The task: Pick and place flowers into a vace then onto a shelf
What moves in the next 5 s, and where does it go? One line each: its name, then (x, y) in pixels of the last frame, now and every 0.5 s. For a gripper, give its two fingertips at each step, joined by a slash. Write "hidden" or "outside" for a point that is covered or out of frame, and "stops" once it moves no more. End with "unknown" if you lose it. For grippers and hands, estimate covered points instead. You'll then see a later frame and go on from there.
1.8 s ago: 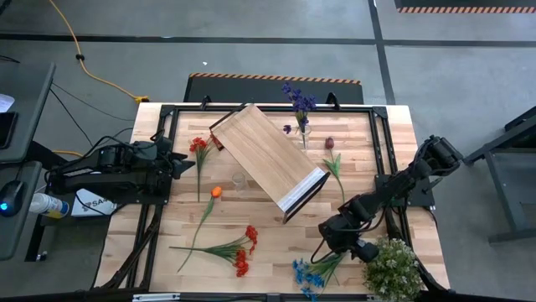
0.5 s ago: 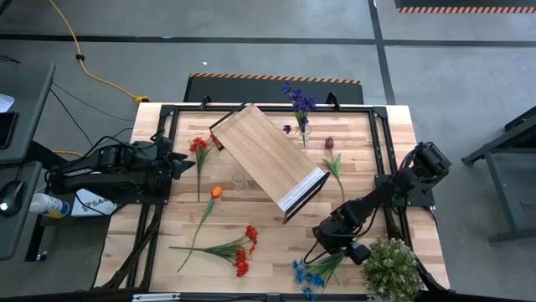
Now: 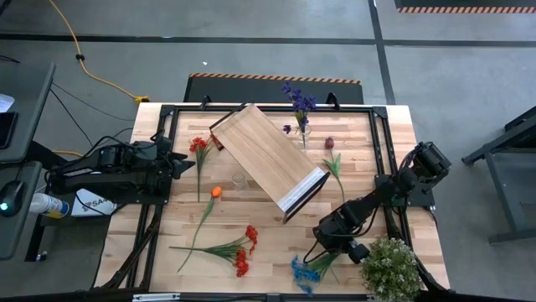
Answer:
blue flower bunch: (319, 266) (318, 263) (318, 259) (315, 257) (307, 256) (294, 254) (277, 217) (259, 181) (249, 151) (251, 131) (255, 119)
robot's right gripper: (343, 252)/(340, 249) (343, 248)/(342, 247) (344, 244)/(344, 244) (338, 240)/(338, 240) (331, 239)/(331, 239) (320, 235)/(320, 235) (301, 217)/(301, 217) (281, 186)/(281, 186) (274, 153)/(274, 153) (268, 141)/(268, 141) (265, 131)/(265, 131)

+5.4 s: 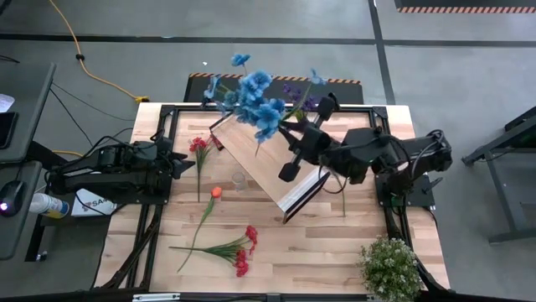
blue flower bunch: (266, 107) (295, 85) (311, 60) (324, 39) (352, 30) (376, 34) (392, 38) (430, 31) (451, 39) (440, 68) (401, 87)
robot's right gripper: (274, 120)/(274, 120) (291, 103)/(291, 103) (300, 84)/(300, 84) (311, 65)/(311, 65) (346, 67)/(346, 67) (366, 75)/(366, 75) (379, 78)/(379, 78) (399, 74)/(399, 74) (411, 83)/(411, 83) (396, 102)/(396, 102) (368, 114)/(368, 114)

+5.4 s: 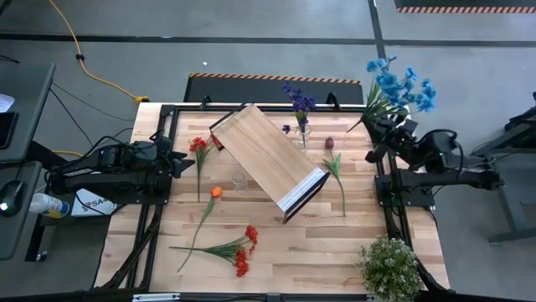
blue flower bunch: (391, 95) (384, 101) (374, 101) (358, 96) (346, 94) (345, 92) (336, 94) (327, 96) (326, 100) (325, 106) (321, 116)
robot's right gripper: (360, 117)/(360, 117) (352, 123)/(352, 123) (343, 119)/(343, 119) (329, 116)/(329, 116) (323, 116)/(323, 116) (321, 113)/(321, 113) (309, 114)/(309, 114) (309, 115)/(309, 115) (308, 120)/(308, 120) (306, 125)/(308, 125) (302, 129)/(306, 126)

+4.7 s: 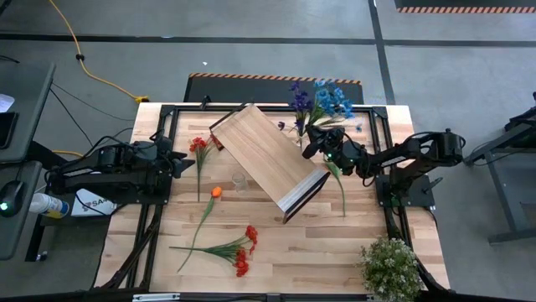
blue flower bunch: (326, 109) (316, 122) stops
robot's right gripper: (305, 126)/(307, 125) (300, 132)/(304, 129) (305, 137)/(309, 133) (310, 137)/(315, 131) (317, 141)/(322, 135) (321, 146)/(325, 140) (321, 158)/(324, 152) (322, 163)/(325, 157) (329, 164)/(330, 158) (338, 174)/(336, 170) (343, 187)/(345, 186)

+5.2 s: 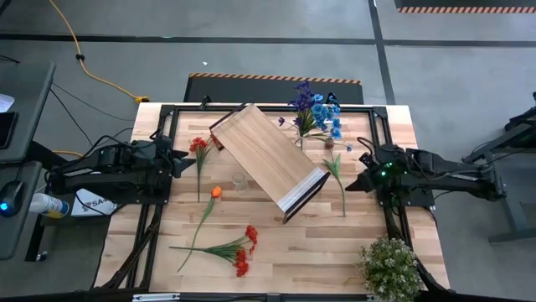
robot's right gripper: (346, 189)/(349, 188) (348, 176)/(354, 175) (348, 182)/(354, 179) (343, 180)/(350, 177) (340, 183)/(347, 179) (338, 182)/(345, 179) (337, 182)/(345, 179) (338, 182)/(345, 179) (339, 182)/(346, 180) (344, 182)/(345, 182) (348, 185)/(348, 185)

